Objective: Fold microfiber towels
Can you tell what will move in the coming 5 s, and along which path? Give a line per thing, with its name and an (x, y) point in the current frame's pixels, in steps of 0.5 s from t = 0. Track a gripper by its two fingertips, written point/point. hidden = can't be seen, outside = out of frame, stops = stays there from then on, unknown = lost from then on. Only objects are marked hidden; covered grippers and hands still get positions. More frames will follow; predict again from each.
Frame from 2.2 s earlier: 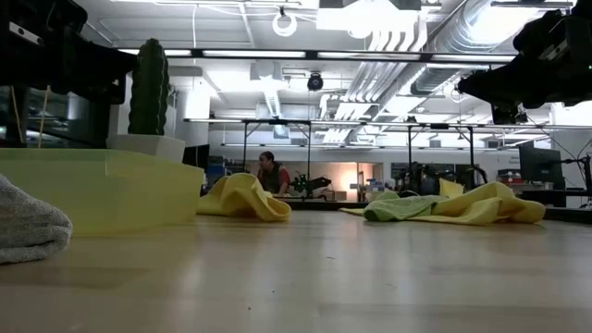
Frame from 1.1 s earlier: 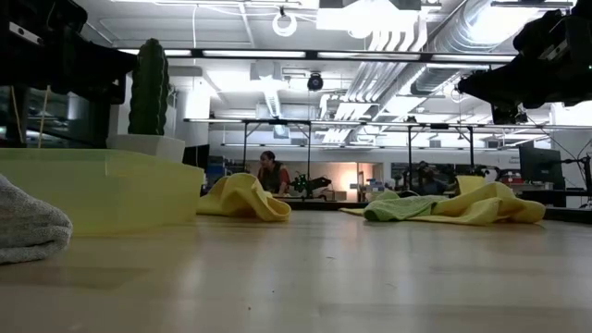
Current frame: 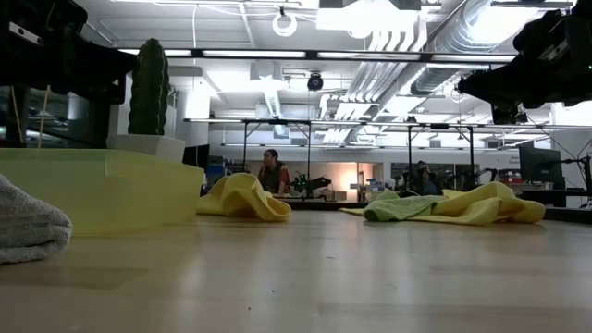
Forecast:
green microfiber towel: (402, 207) (402, 207) (402, 207) (402, 207) (402, 207) (402, 207) (402, 207) (403, 207) (403, 207) (361, 179) (330, 155)
yellow microfiber towel: (470, 207) (470, 207) (470, 207) (470, 207) (470, 207) (470, 207) (470, 207) (470, 207) (470, 207) (448, 209) (433, 211)
robot's left gripper: (138, 61)/(138, 61) (138, 61)/(138, 61) (138, 61)/(138, 61) (138, 61)/(138, 61) (141, 34)/(141, 34) outside (192, 18)/(191, 15) (197, 22)/(196, 17) (197, 21)/(196, 17) (211, 13)/(211, 9) (248, 55)/(248, 53)
robot's right gripper: (458, 88)/(458, 88) (458, 88)/(458, 88) (469, 17)/(469, 17) (460, 17)/(460, 17) outside (387, 40)/(388, 44) (383, 161)/(396, 169) (370, 205)/(383, 206) (388, 218)/(392, 217) (317, 93)/(317, 93) (299, 59)/(299, 59)

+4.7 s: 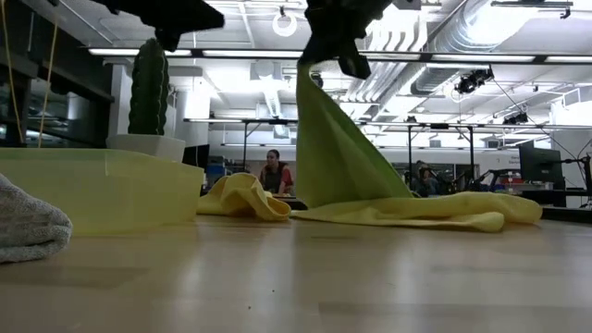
green microfiber towel: (339, 162) (325, 150) (270, 142) (292, 125) (285, 130) (288, 127) (287, 127) (288, 128) (293, 133) (296, 146) (297, 161)
robot's left gripper: (227, 25)/(226, 22) (268, 50)/(268, 48) (268, 81)/(269, 80) (248, 88)/(249, 85) (251, 134)/(257, 128) (253, 149)/(258, 141) (262, 165)/(268, 159) (270, 147)/(271, 146) (260, 103)/(260, 103) (269, 87)/(269, 87) (267, 105)/(267, 105)
robot's right gripper: (303, 62)/(303, 63) (282, 41)/(282, 41) (282, 32)/(282, 32) (296, 18)/(296, 18) (296, 18)/(296, 18) (296, 18)/(296, 18) (296, 18)/(296, 18) (296, 15)/(296, 15) (336, 51)/(336, 51) (356, 106)/(358, 110) (372, 108)/(374, 125)

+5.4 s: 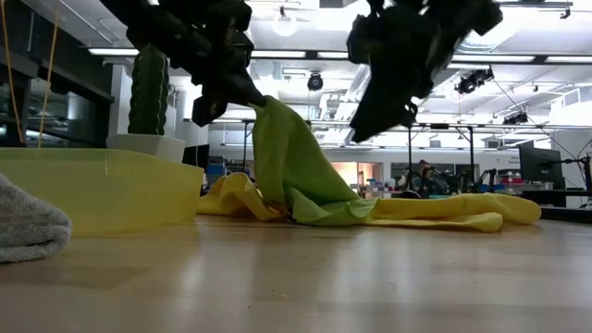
green microfiber towel: (299, 173) (296, 168) (293, 161) (292, 148) (289, 157) (288, 164) (286, 169) (286, 170) (296, 169) (337, 159) (349, 165)
robot's left gripper: (264, 105)/(264, 105) (263, 98)/(263, 98) (250, 62)/(250, 62) (280, 17)/(280, 17) (279, 38)/(279, 38) (273, 54)/(273, 54) (271, 59)/(271, 59) (267, 59)/(267, 59) (271, 68)/(271, 68) (269, 5)/(269, 5) outside
robot's right gripper: (355, 130)/(357, 142) (413, 188)/(413, 189) (427, 215)/(427, 215) (423, 177)/(423, 177) (392, 82)/(392, 82) (375, 104)/(366, 132) (331, 206)/(326, 218) (354, 230)/(346, 231) (356, 232)/(356, 232) (469, 117)/(469, 117) (492, 32)/(492, 32)

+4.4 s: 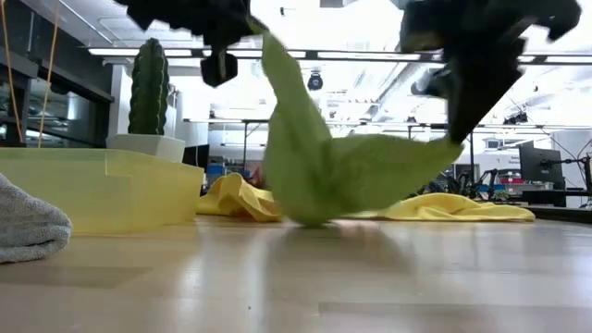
green microfiber towel: (335, 158) (346, 164) (358, 169) (367, 177) (375, 188) (383, 198) (386, 199) (385, 198) (381, 194) (375, 188) (375, 158)
robot's left gripper: (267, 25)/(267, 25) outside (284, 23)/(284, 23) (290, 103)/(290, 103) (283, 159)/(283, 159) (304, 145)/(304, 145) (328, 129)/(328, 129) (329, 130)/(329, 130) (333, 127)/(333, 127) (313, 96)/(313, 96) (289, 54)/(289, 54)
robot's right gripper: (459, 137)/(459, 137) (481, 40)/(481, 40) (542, 112)/(542, 112) (558, 197)/(558, 197) (498, 121)/(486, 138) (392, 159)/(393, 165) (370, 198)/(363, 199) (359, 212)/(352, 209) (350, 222)/(347, 220) (365, 179)/(365, 179) (411, 62)/(411, 62)

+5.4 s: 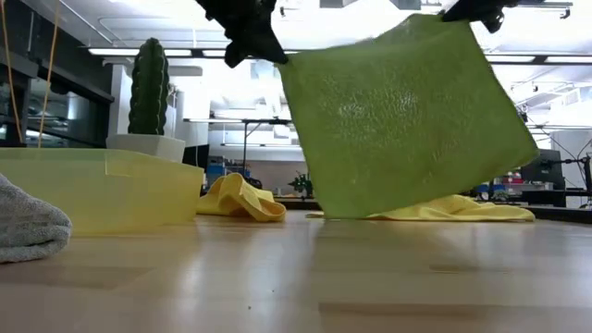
green microfiber towel: (403, 118) (394, 133) (409, 153) (423, 183) (428, 197) (421, 209) (423, 211) (426, 211) stops
robot's left gripper: (286, 62)/(286, 62) (291, 52)/(291, 52) (264, 64)/(264, 64) (255, 163)/(255, 163) (255, 176)/(255, 176) (248, 168)/(248, 168) stops
robot's right gripper: (446, 23)/(446, 23) (462, 70)/(462, 70) (505, 96)/(505, 96) (566, 132)/(566, 132) outside outside outside outside outside outside outside

